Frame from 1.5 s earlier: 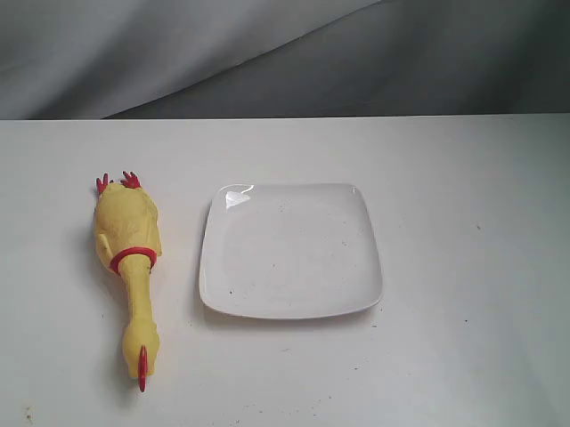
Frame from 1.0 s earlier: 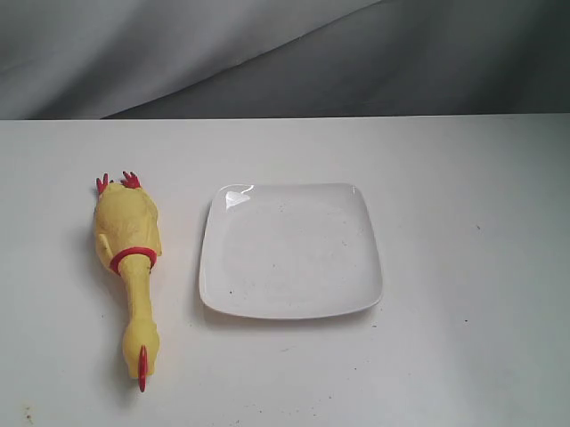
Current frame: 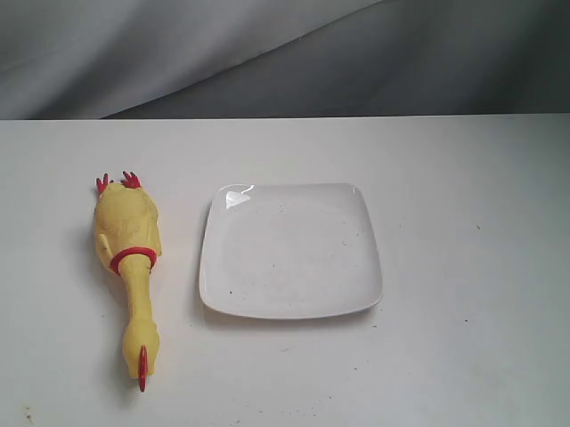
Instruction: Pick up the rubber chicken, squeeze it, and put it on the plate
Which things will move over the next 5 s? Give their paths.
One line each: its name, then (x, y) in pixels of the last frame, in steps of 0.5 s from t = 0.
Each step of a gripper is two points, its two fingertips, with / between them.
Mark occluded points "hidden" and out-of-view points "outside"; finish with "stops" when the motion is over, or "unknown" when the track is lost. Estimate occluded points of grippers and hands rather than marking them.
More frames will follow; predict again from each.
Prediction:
yellow rubber chicken: (131, 265) (131, 265) (131, 265) (131, 265) (131, 265) (132, 263) (141, 217) (181, 105) (258, 105) (284, 196) (304, 266)
robot's right gripper: outside outside (395, 113)/(395, 113) (177, 272)/(203, 243) (121, 305)/(161, 269) (111, 317)/(147, 287) (135, 279)/(141, 273) (235, 87)/(240, 76) (396, 183)/(397, 170) (405, 246)/(406, 234) (395, 261)/(396, 249)

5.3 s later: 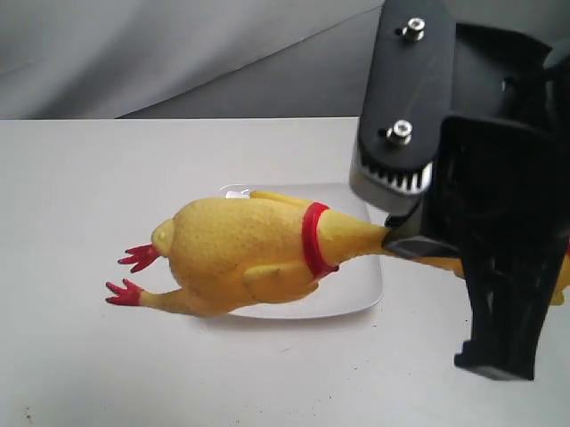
yellow rubber chicken: (303, 256) (299, 246) (295, 242) (282, 251) (274, 256) (273, 258) (281, 264) (289, 269) (291, 273) (284, 279) (281, 278)
robot's left gripper: outside (84, 201)/(84, 202) (50, 154)/(50, 154) (164, 222)/(182, 345) (223, 254)/(224, 349) (205, 215)/(214, 299) (194, 209)/(206, 293) (212, 246)/(216, 297) (213, 249)/(216, 295) (208, 236)/(220, 313) (211, 252)/(219, 303)
robot's right gripper: (399, 243)/(401, 231) (374, 237)/(376, 228) (366, 238)/(368, 229) (355, 233)/(358, 224) (328, 254)/(331, 246) (315, 265)/(318, 257) (313, 279)/(315, 271) (316, 286)/(318, 278) (316, 287)/(318, 278) (327, 282)/(329, 273) (328, 276)/(330, 268)

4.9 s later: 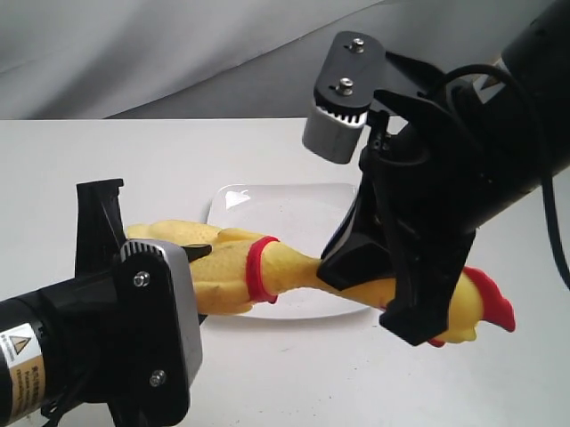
yellow rubber chicken: (281, 278) (281, 276) (281, 273) (280, 270) (281, 272) (283, 274) (282, 272) (270, 230) (248, 172) (266, 187) (281, 214)
robot's left gripper: (212, 251)/(220, 304) (199, 212)/(226, 337) (207, 244)/(218, 299) (208, 251)/(217, 294) (191, 205)/(219, 329) (213, 253)/(223, 301) (214, 258)/(222, 297) (169, 174)/(218, 294) outside/(118, 139) outside outside
robot's right gripper: (329, 277)/(330, 269) (328, 265)/(330, 257) (324, 271)/(326, 264) (323, 271)/(325, 264) (323, 270)/(325, 263) (324, 272)/(326, 264) (324, 272)/(326, 264) (315, 248)/(317, 241) (289, 177)/(292, 171) (279, 194)/(283, 189) (316, 232)/(320, 229)

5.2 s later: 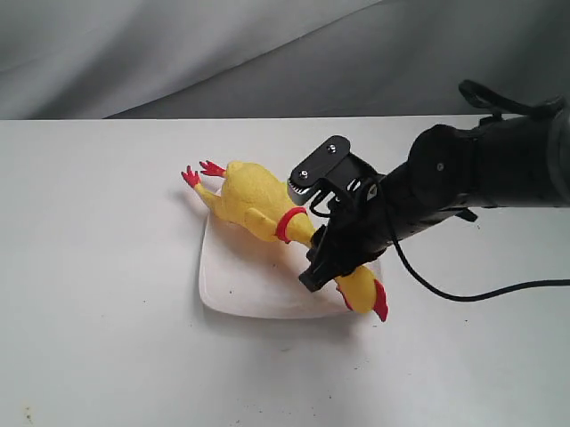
robot's right gripper: (313, 263)/(330, 244) (409, 64)/(412, 61) outside outside outside outside outside stops

